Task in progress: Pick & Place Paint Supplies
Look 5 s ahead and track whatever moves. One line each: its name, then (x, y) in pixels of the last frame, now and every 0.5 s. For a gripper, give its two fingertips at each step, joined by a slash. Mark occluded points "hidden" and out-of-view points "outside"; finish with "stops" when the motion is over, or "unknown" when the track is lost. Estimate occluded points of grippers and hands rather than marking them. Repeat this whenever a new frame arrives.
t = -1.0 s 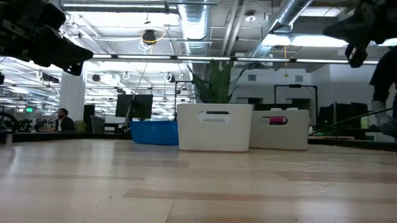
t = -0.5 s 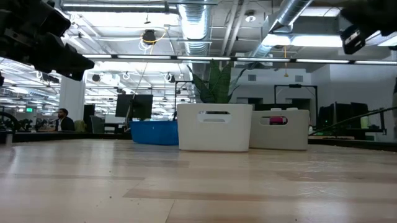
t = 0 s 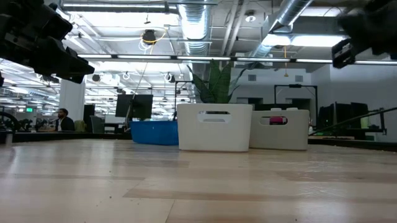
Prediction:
robot's right gripper: (341, 19)/(341, 19) (324, 48)/(324, 48) (320, 55)/(320, 55) stops

